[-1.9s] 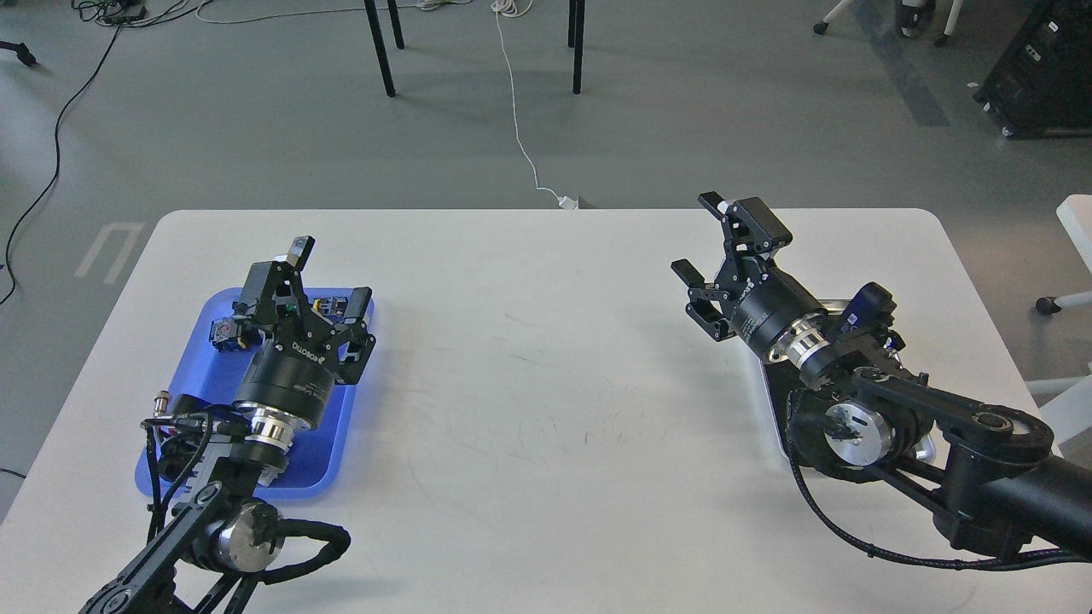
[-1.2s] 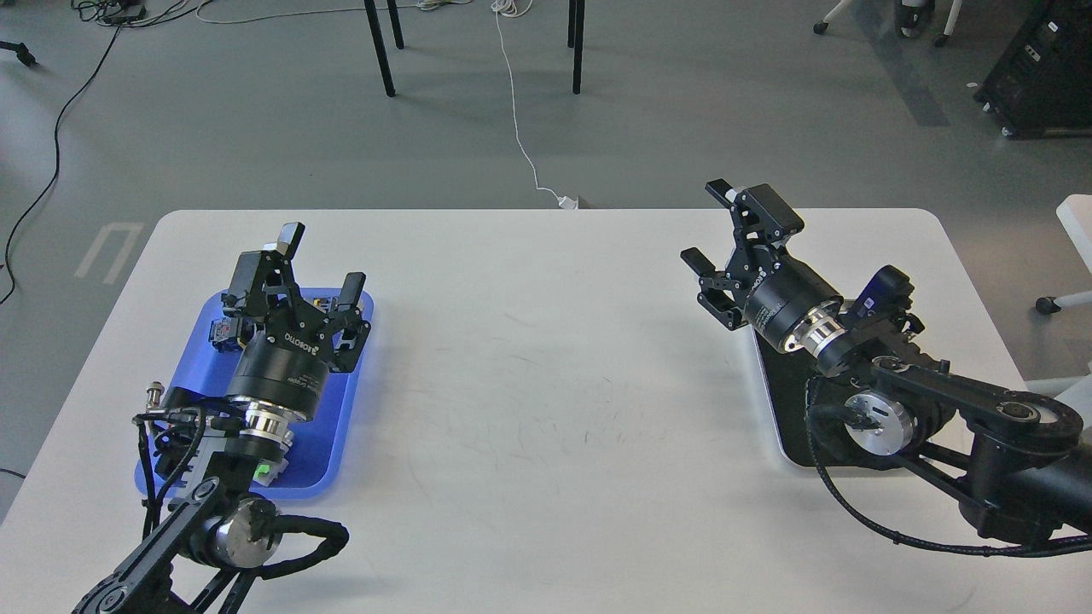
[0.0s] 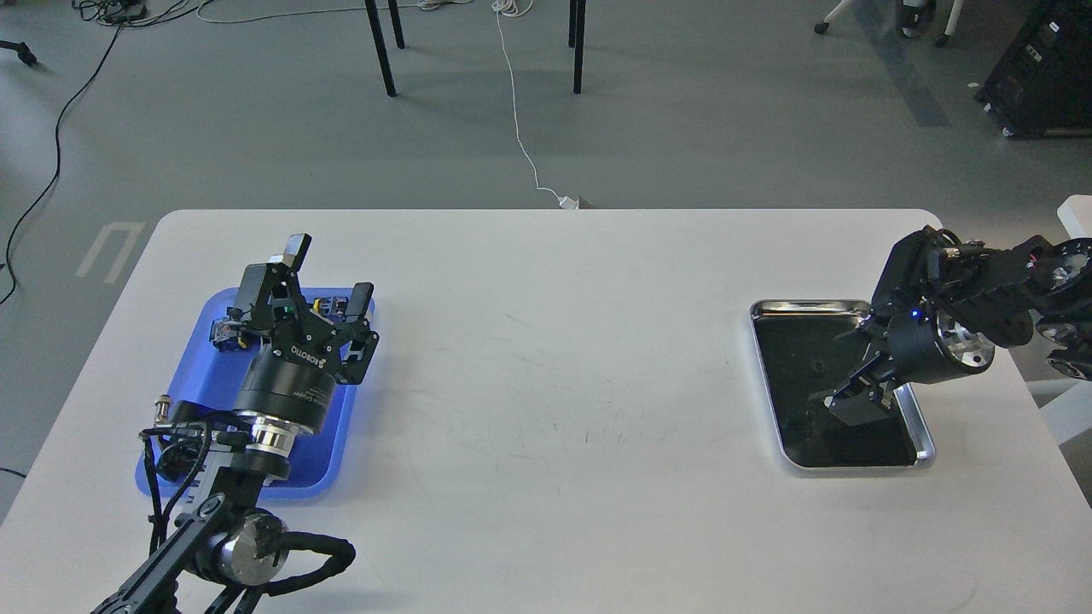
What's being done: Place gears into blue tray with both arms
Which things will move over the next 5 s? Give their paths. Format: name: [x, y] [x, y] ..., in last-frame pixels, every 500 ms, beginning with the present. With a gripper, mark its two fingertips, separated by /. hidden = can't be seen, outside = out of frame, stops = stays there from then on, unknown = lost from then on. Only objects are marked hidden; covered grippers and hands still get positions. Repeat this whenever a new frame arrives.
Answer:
small black gear: [834, 423] [834, 423] [834, 423] [834, 423] [812, 407] [690, 347] [559, 399] [547, 410] [559, 417] stops
robot's right gripper: [819, 403]/[842, 350] [830, 429]/[846, 394] [828, 430]/[841, 400] [827, 419]/[831, 410] [814, 417]/[817, 409] [681, 340]/[686, 332] [540, 402]/[544, 394] [550, 411]/[554, 402] [559, 422]/[565, 411] [544, 431]/[574, 381] [505, 270]/[551, 259]

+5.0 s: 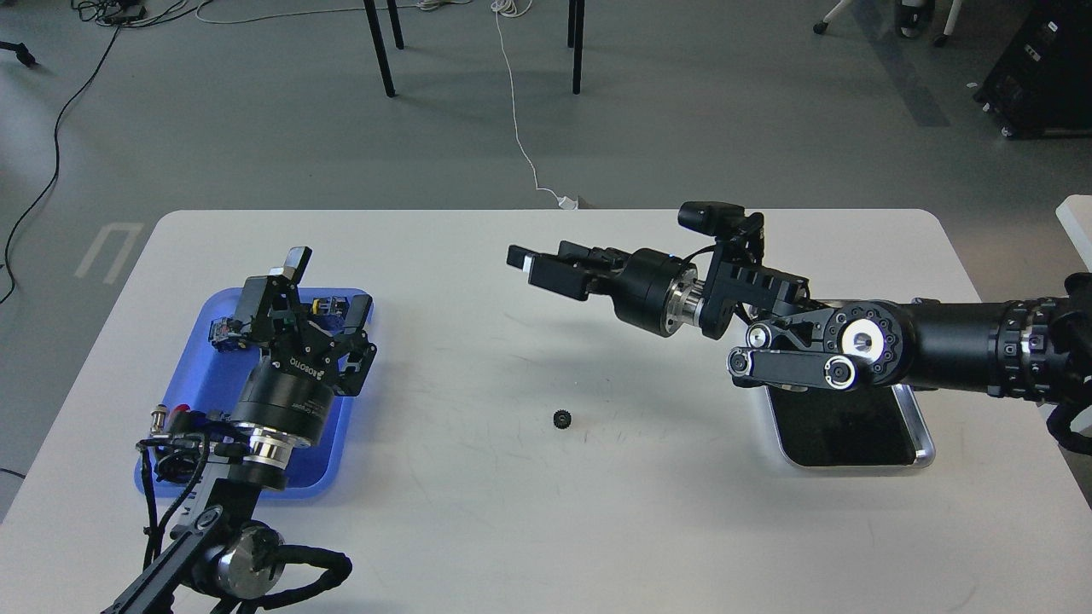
small black gear: [561, 420] [561, 420] [561, 420] [561, 420] [561, 420] [561, 420] [561, 420] [540, 377] [443, 358] [335, 363] [254, 368]
robot's left gripper: [302, 253]/[362, 296] [340, 255]/[385, 300] [576, 385]/[540, 364] [601, 460]/[580, 396] [577, 426]/[555, 381] [587, 439]/[569, 400] [581, 431]/[578, 424] [570, 398]/[567, 391] [378, 375]/[374, 367] [278, 383]/[272, 376] [268, 377]/[259, 366]
robot's right gripper: [510, 257]/[556, 251] [794, 109]/[755, 172] [845, 226]/[793, 285] [865, 231]/[811, 289] [874, 229]/[820, 287] [874, 230]/[820, 288] [874, 230]/[820, 288] [872, 230]/[819, 289] [866, 231]/[812, 289] stops

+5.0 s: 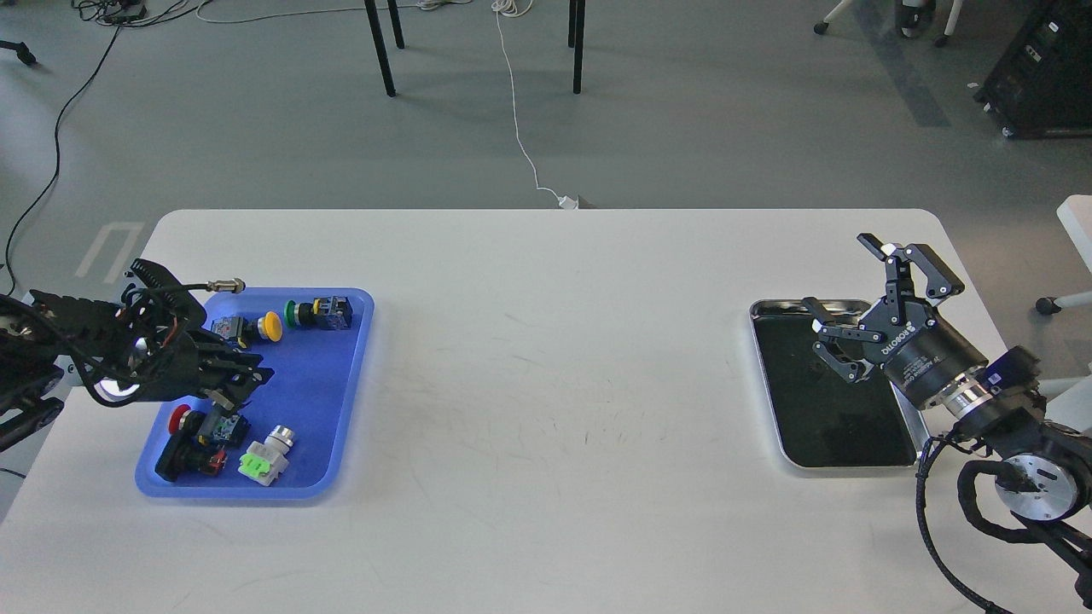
robot's left gripper: [269, 377]/[259, 366] [284, 387]/[255, 356] [365, 290]/[320, 260] [398, 191]/[405, 238] [303, 220]/[340, 272] [293, 229]/[334, 280] [294, 232]/[336, 283] [303, 234]/[345, 284] stops
robot's right gripper: [861, 237]/[809, 296] [862, 237]/[809, 296] [862, 237]/[810, 295] [862, 237]/[809, 296] [836, 203]/[805, 266] [788, 321]/[835, 308] [786, 369]/[830, 337] [805, 374]/[845, 345] [805, 376]/[834, 355] [802, 379]/[825, 362] [805, 375]/[814, 368]

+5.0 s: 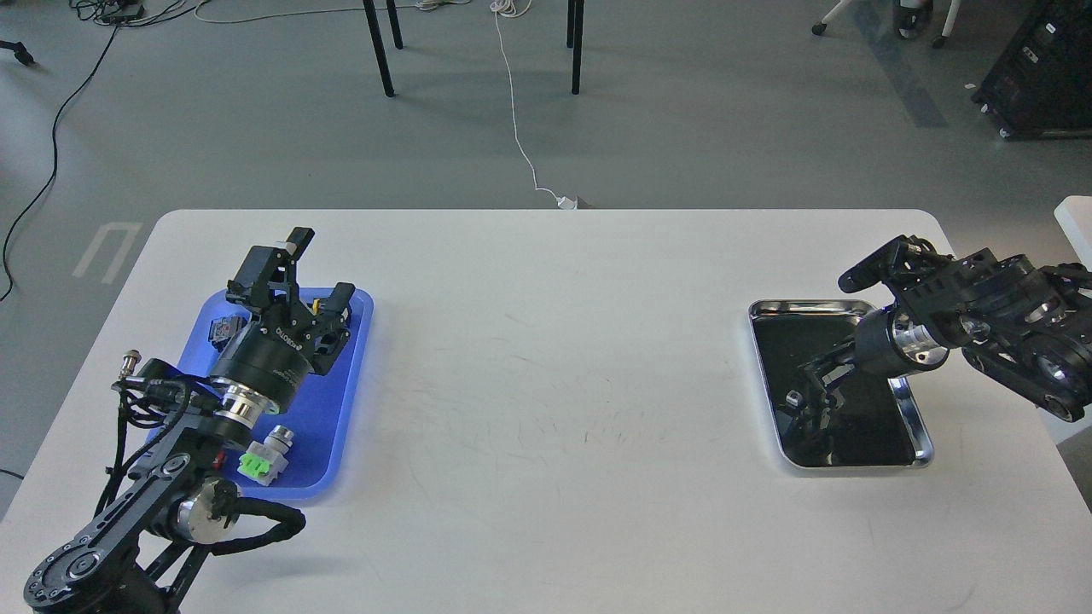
small black gear: [814, 368] [797, 321] [606, 351] [543, 405] stops
robot's left gripper: [303, 233]/[345, 284] [303, 232]/[345, 283] [296, 225]/[341, 276] [294, 225]/[340, 275] [294, 227]/[340, 277] [288, 224]/[336, 273] [320, 216]/[353, 265] [551, 384]/[514, 350] [559, 421]/[539, 366] [554, 427]/[538, 386] [551, 423]/[544, 408]
robot's right gripper: [805, 375]/[814, 368] [787, 325]/[797, 318] [598, 356]/[607, 347] [542, 411]/[550, 399] [538, 422]/[552, 403] [539, 348]/[580, 323] [711, 184]/[697, 239] [818, 255]/[775, 307] stops

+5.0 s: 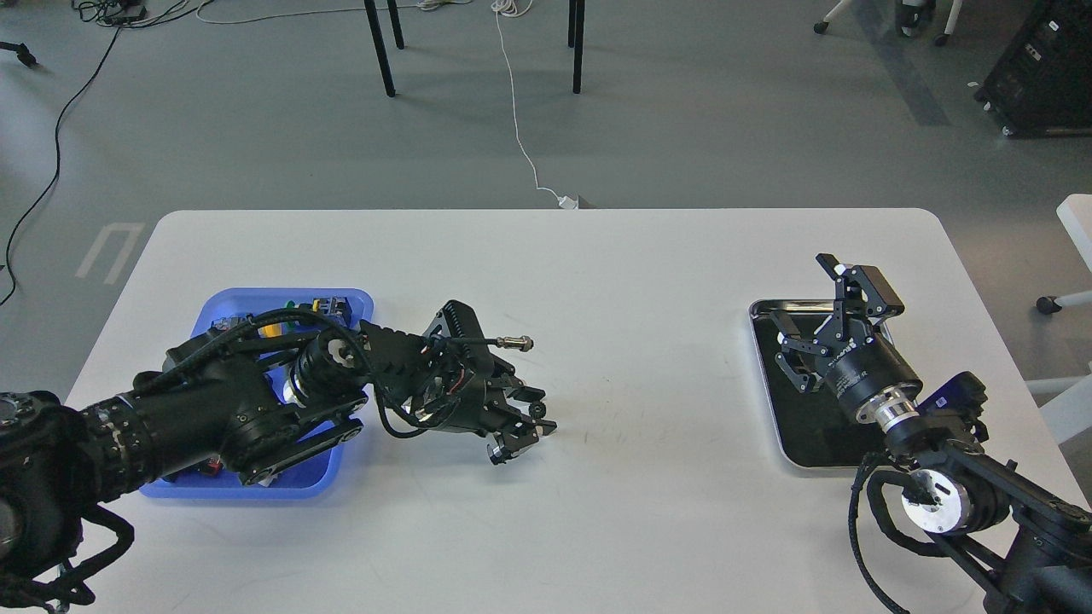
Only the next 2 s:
small black gear: [537, 409] [526, 391] [327, 334] [292, 358] [299, 370]
robot's left gripper: [551, 423]/[544, 408] [533, 395]/[529, 384] [329, 345]/[322, 333] [305, 368]/[290, 349] [321, 317]/[276, 280]

